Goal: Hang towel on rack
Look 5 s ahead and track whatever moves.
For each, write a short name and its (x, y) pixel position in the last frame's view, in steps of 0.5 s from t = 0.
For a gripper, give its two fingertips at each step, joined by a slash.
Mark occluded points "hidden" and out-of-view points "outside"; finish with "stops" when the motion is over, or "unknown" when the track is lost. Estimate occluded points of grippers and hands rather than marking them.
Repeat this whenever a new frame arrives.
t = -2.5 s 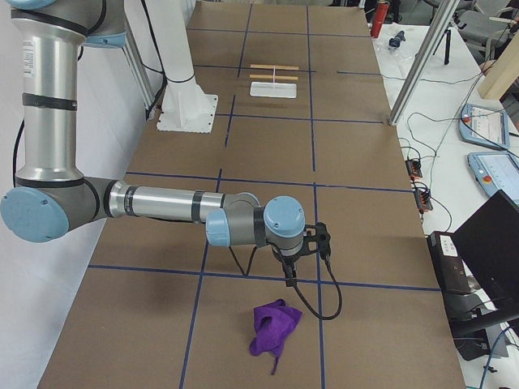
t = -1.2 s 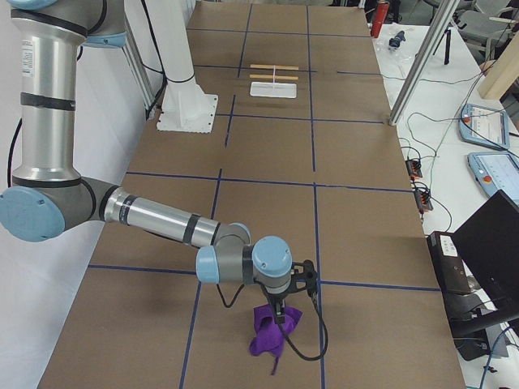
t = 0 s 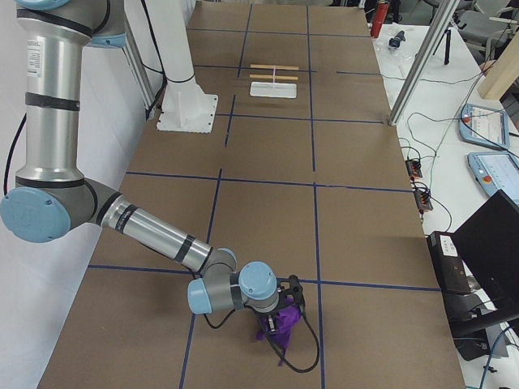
purple towel: (280, 321) (319, 270) (326, 220) (330, 169) (333, 118) (326, 94) (318, 75) (312, 70) (307, 67) stops
robot's left gripper: outside outside outside/(314, 4) (327, 15)/(325, 19) (327, 36)/(326, 38) (318, 52)/(321, 49) (314, 56)/(319, 49) (314, 56)/(319, 49) (313, 59)/(318, 51) (314, 60)/(317, 56) (315, 58)/(315, 58)
robot's right gripper: (271, 311)/(272, 317) (308, 268)/(309, 270) (340, 198)/(341, 200) (342, 142)/(343, 144) (326, 104)/(327, 105) (314, 81)/(315, 82) (308, 67)/(308, 68) (302, 63)/(303, 64) (298, 60)/(299, 61) stops

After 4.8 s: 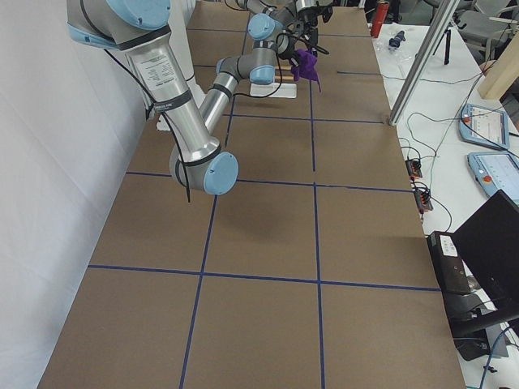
purple towel: (305, 66) (303, 75) (301, 85) (295, 84) (282, 77) (270, 71) (270, 70) (271, 69) (273, 71) (275, 74) (274, 79)
robot's left gripper: (315, 58)/(315, 58) (314, 58)/(314, 58) (313, 56)/(313, 55) (308, 44)/(308, 44) (294, 38)/(294, 37) (279, 42)/(280, 42) (270, 39)/(270, 39) (278, 33)/(278, 34) (288, 35)/(288, 36) (291, 43)/(291, 44) (288, 39)/(291, 47)
robot's right gripper: (297, 61)/(298, 62) (296, 59)/(300, 65) (292, 55)/(300, 73) (306, 78)/(313, 97) (310, 115)/(317, 133) (304, 150)/(315, 169) (307, 177)/(320, 197) (310, 197)/(322, 220) (310, 199)/(321, 223) (307, 200)/(318, 225) (305, 206)/(316, 231)

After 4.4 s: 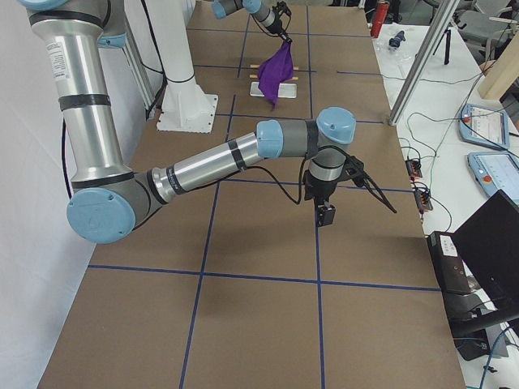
robot's left gripper: (291, 42)/(291, 43) (288, 40)/(291, 47) (289, 31)/(290, 43) (302, 13)/(298, 26) outside/(304, 5) outside outside outside stops
robot's right gripper: (308, 200)/(319, 224) (306, 205)/(316, 229) (301, 213)/(311, 237) (299, 213)/(308, 238) (296, 217)/(301, 245) (299, 239)/(303, 269) (297, 246)/(300, 277) (297, 249)/(299, 280) (296, 256)/(297, 287) (299, 255)/(300, 286) (293, 252)/(292, 283)

